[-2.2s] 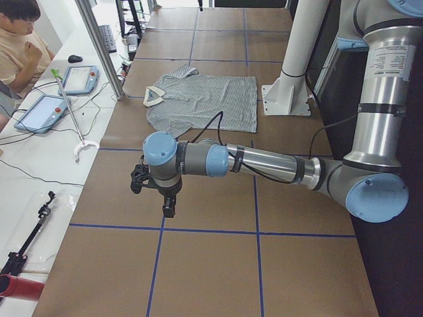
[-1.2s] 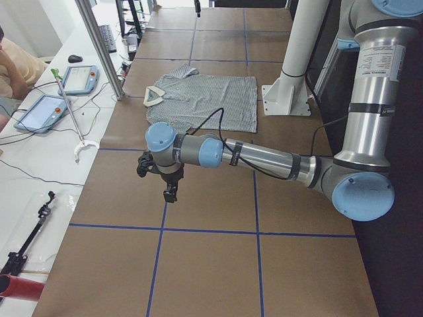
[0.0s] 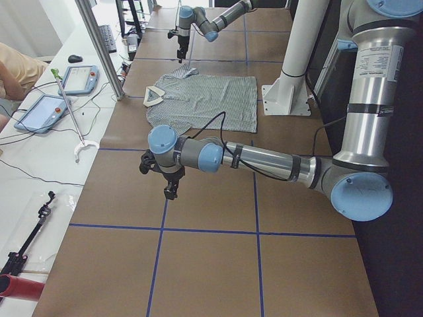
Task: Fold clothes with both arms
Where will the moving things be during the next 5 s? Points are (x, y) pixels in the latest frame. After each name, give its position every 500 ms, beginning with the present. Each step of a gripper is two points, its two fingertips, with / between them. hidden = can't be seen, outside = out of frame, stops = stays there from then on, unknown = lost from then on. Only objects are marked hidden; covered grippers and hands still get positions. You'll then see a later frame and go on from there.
robot's left gripper: (175, 196)/(183, 176) (175, 196)/(183, 175) (175, 196)/(182, 176) (175, 196)/(183, 176) (178, 198)/(185, 177) (177, 195)/(185, 174) (178, 182)/(186, 161) (175, 159)/(181, 140) (174, 140)/(177, 125) (169, 145)/(171, 133) (168, 147)/(169, 137)
robot's right gripper: (181, 65)/(184, 60) (182, 67)/(185, 63) (184, 69)/(186, 65) (184, 67)/(184, 67) (180, 71)/(180, 71) (173, 83)/(173, 83) (170, 86)/(172, 83) (174, 79)/(180, 75) (189, 66)/(193, 64) (191, 63)/(196, 61) (192, 63)/(196, 61)

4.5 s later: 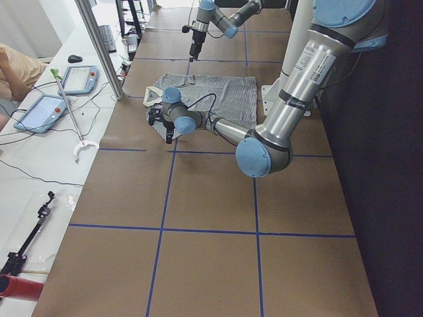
robot's left gripper: (169, 145)/(171, 133) (168, 146)/(169, 137) (168, 140)/(168, 139) (169, 122)/(169, 122) (172, 110)/(172, 110) (172, 107)/(172, 106) (189, 107)/(189, 96) (202, 110)/(202, 98) (204, 111)/(204, 100) stops
robot's right gripper: (192, 63)/(196, 61) (192, 63)/(196, 61) (192, 63)/(196, 61) (192, 63)/(196, 61) (192, 63)/(196, 61) (192, 64)/(196, 61) (204, 71)/(210, 69) (235, 81)/(241, 77) (248, 83)/(253, 78) (250, 81)/(255, 76) (251, 81)/(255, 77)

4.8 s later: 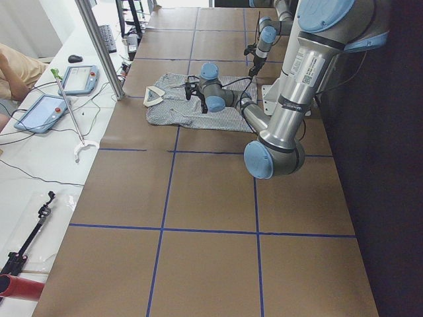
robot's left gripper: (204, 113)/(203, 101) (203, 113)/(203, 102) (208, 117)/(206, 104) (234, 121)/(230, 109) (249, 132)/(245, 122) (256, 134)/(252, 125) (256, 133)/(254, 128) (255, 128)/(255, 127) (270, 116)/(270, 115) (261, 106)/(261, 105) (220, 108)/(220, 107)
robot's right gripper: (251, 81)/(255, 77) (253, 80)/(253, 79) (254, 79)/(254, 79) (254, 78)/(254, 78) (254, 77)/(254, 77) (254, 77)/(254, 77) (254, 77)/(254, 77) (254, 77)/(254, 76) (258, 69)/(258, 69) (246, 61)/(246, 61) (213, 63)/(213, 63)

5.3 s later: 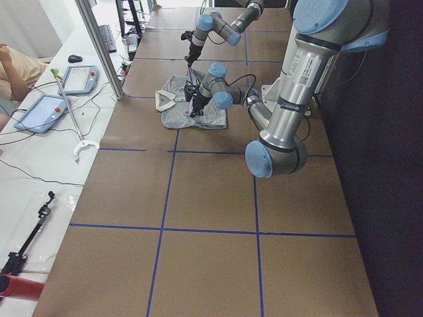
robot's left gripper: (194, 116)/(194, 116) (174, 122)/(174, 121) (169, 123)/(169, 123) (169, 125)/(168, 121) (169, 125)/(169, 119) (169, 125)/(169, 119) (169, 125)/(168, 119) (167, 125)/(167, 119) stops
robot's right gripper: (191, 67)/(191, 67) (173, 72)/(173, 72) (170, 73)/(170, 73) (167, 75)/(172, 73) (172, 73)/(178, 70) (194, 73)/(200, 70) (203, 75)/(209, 73) (205, 78)/(211, 75) stops

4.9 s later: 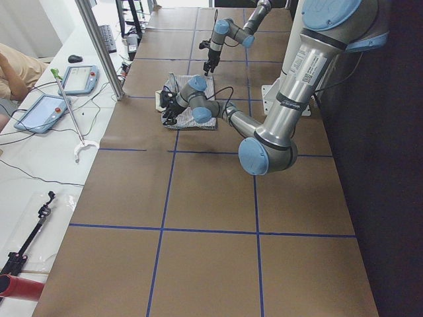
striped polo shirt: (188, 101) (188, 101) (188, 101) (188, 101) (197, 97) (218, 88) (230, 85) (238, 83) stops
robot's left gripper: (165, 125)/(164, 118) (165, 125)/(164, 118) (165, 124)/(164, 118) (165, 124)/(164, 118) (165, 121)/(164, 114) (171, 111)/(171, 103) (196, 105)/(195, 96) (213, 103)/(212, 95) (230, 109)/(227, 101) (233, 115)/(229, 107) (237, 114)/(234, 107)
robot's right gripper: (207, 77)/(211, 75) (206, 77)/(212, 74) (207, 77)/(211, 75) (210, 77)/(210, 77) (216, 72)/(216, 72) (246, 64)/(246, 64) (274, 63)/(275, 61) (252, 60)/(257, 56) (224, 57)/(230, 54) (218, 58)/(225, 56) (217, 58)/(224, 55)

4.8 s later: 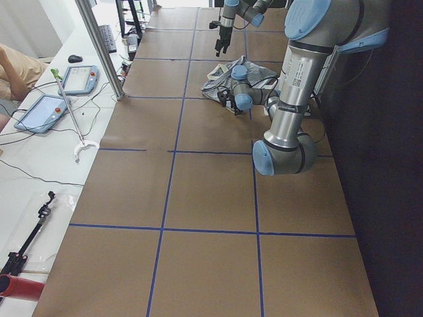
striped polo shirt: (239, 84) (233, 86) (226, 89) (217, 93) (202, 101) (197, 104) stops
robot's left gripper: (236, 115)/(233, 108) (236, 111)/(235, 109) (224, 107)/(224, 107) (185, 110)/(185, 110) (153, 113)/(153, 112) (157, 112)/(158, 104) (161, 114)/(162, 106) stops
robot's right gripper: (218, 58)/(224, 55) (217, 58)/(223, 55) (214, 55)/(221, 53) (210, 53)/(217, 53) (208, 52)/(215, 53) (200, 67)/(207, 66) (202, 87)/(207, 82) (201, 96)/(204, 88) (202, 98)/(204, 90) (208, 89)/(209, 81) (210, 86)/(211, 78)

